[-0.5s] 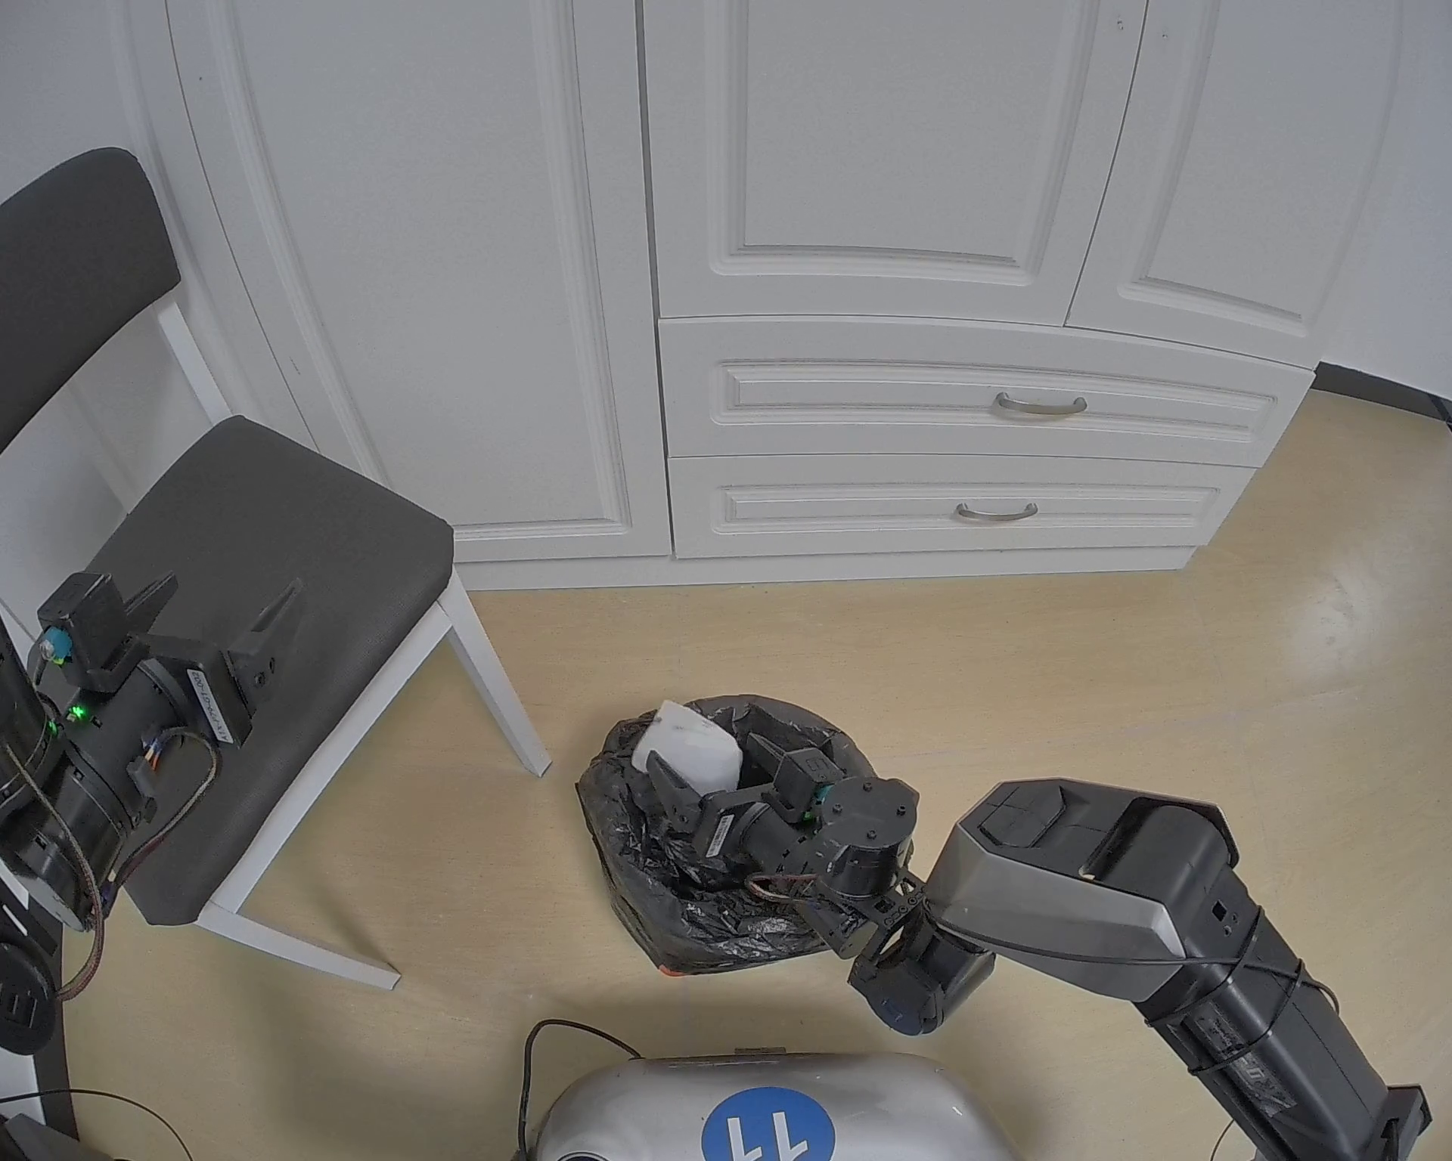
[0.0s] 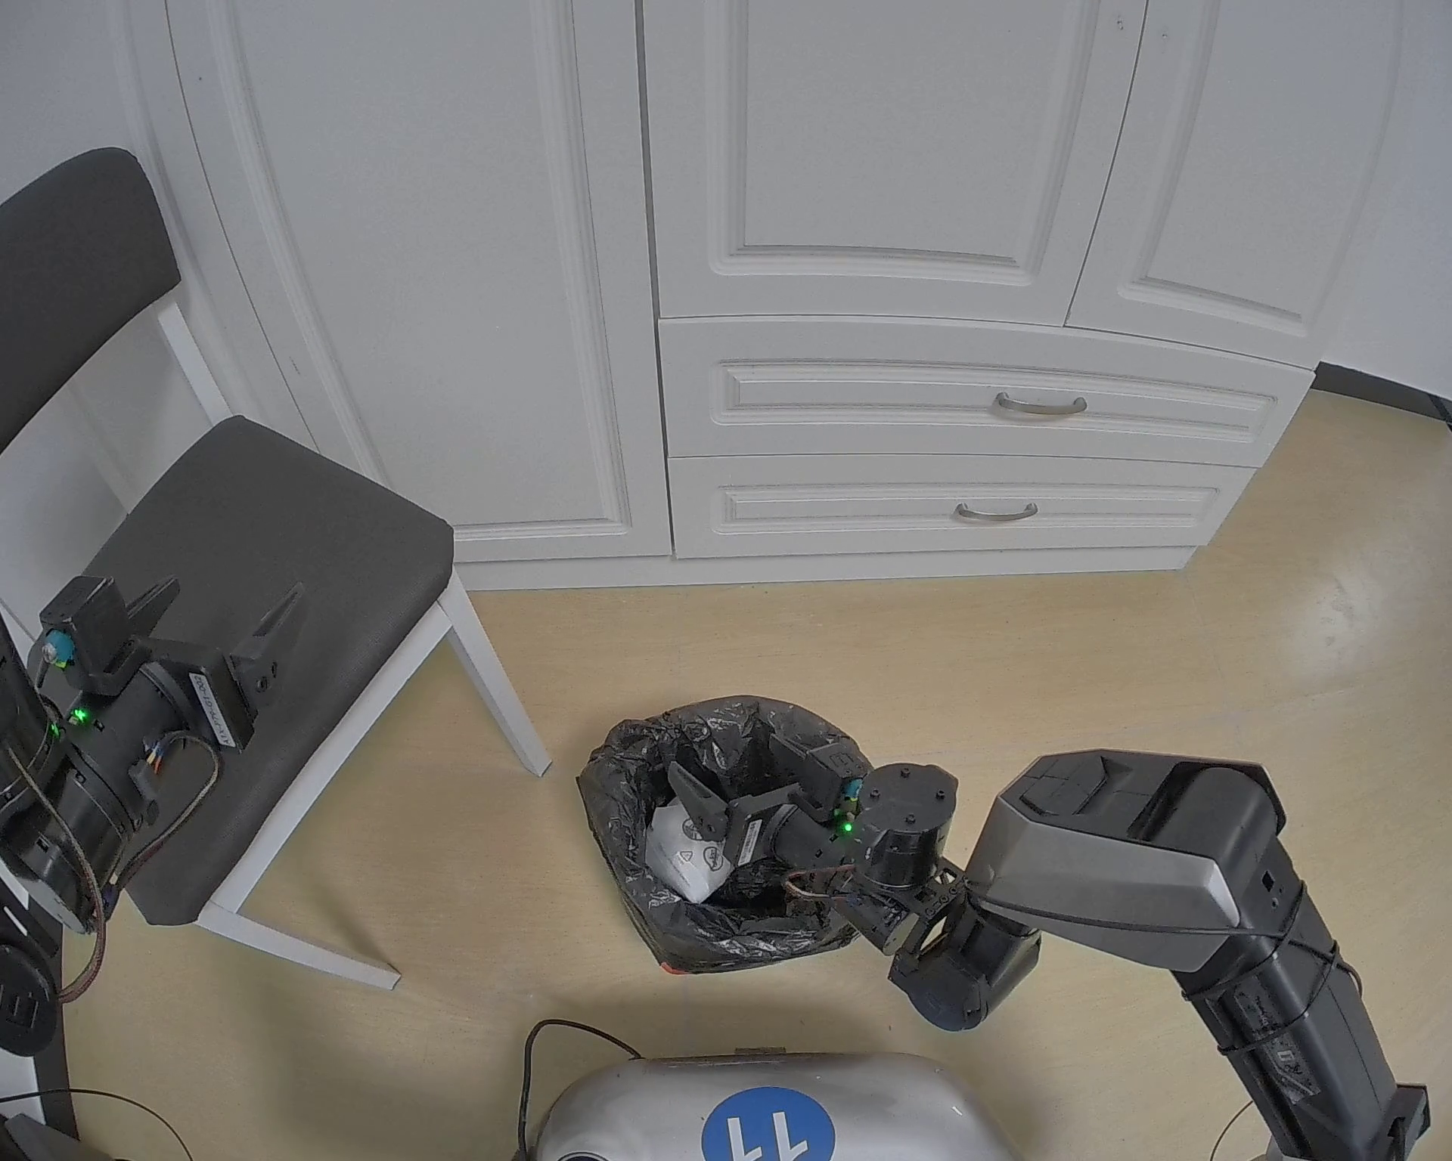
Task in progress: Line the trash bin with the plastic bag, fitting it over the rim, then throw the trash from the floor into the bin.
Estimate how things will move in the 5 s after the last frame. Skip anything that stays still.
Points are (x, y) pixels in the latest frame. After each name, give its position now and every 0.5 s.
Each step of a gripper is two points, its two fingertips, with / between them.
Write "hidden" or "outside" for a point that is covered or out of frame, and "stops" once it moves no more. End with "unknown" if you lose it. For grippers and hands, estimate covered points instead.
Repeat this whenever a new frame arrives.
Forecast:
robot's left gripper: (176, 589)/(297, 598) (159, 589)/(280, 604) (60, 521)/(176, 520) outside/(55, 455) outside outside outside outside outside outside/(83, 969) (21, 962)/(115, 988)
robot's right gripper: (675, 768)/(771, 741) (762, 748)/(863, 719) (928, 599)/(1042, 589) (1211, 467)/(1305, 500) (1449, 555)/outside outside outside outside (1440, 900)/outside (1377, 961)/(1441, 926) (1344, 996)/(1423, 943)

